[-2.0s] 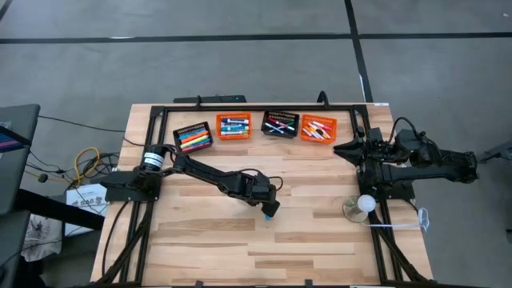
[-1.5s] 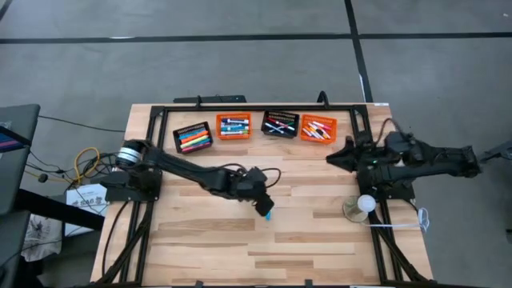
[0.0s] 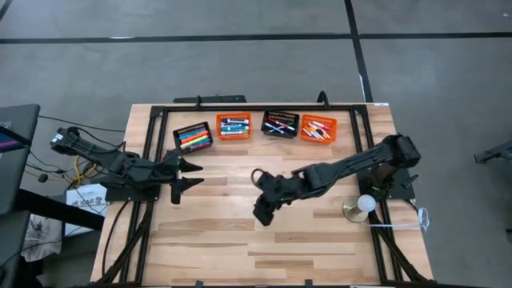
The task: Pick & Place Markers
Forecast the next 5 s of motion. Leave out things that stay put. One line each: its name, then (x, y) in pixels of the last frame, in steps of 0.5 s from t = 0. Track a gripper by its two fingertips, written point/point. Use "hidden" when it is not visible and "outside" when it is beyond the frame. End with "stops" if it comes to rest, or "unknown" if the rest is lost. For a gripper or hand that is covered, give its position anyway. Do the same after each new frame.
white marker with blue cap: hidden hidden hidden hidden (266, 210) (265, 210) (264, 210) (263, 208) (260, 202) (258, 196) (247, 187)
robot's left gripper: (203, 169)/(204, 179) (203, 171)/(203, 182) (199, 168)/(199, 180) (192, 166)/(191, 178) stops
robot's right gripper: (255, 206)/(257, 204) (258, 221)/(261, 219) (263, 214)/(272, 210) (262, 212)/(271, 210) (264, 210)/(272, 208) (262, 211)/(270, 209) (262, 212)/(270, 211) (266, 211)/(270, 210) (266, 208)/(267, 207) (258, 198)/(259, 198) (247, 190)/(247, 189)

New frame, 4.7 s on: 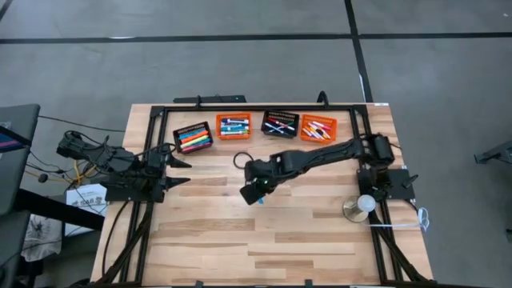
white marker with blue cap: (257, 194) (241, 183) hidden hidden hidden (321, 125) (320, 126) (316, 129) stops
robot's left gripper: (192, 167)/(191, 179) (195, 171)/(193, 183) (195, 171)/(193, 183) (194, 166)/(193, 179) (188, 157)/(189, 169) (192, 156)/(194, 167) (193, 156)/(195, 166) (193, 156)/(195, 166) (193, 156)/(195, 166) (192, 155)/(194, 165) (193, 159)/(194, 170)
robot's right gripper: (255, 195)/(256, 194) (241, 185)/(241, 184) (254, 174)/(254, 173) (290, 147)/(291, 146) (312, 123)/(312, 122) (321, 124)/(321, 123) (320, 128)/(320, 127) (313, 130)/(314, 128) (308, 127)/(312, 121) (315, 120)/(321, 114) (329, 141)/(332, 134)

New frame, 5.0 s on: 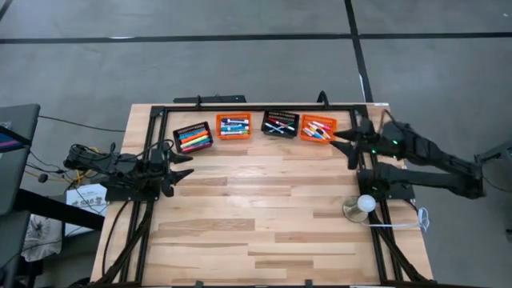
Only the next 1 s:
robot's right gripper: (329, 141)/(332, 134) (329, 153)/(330, 146) (323, 158)/(325, 152)

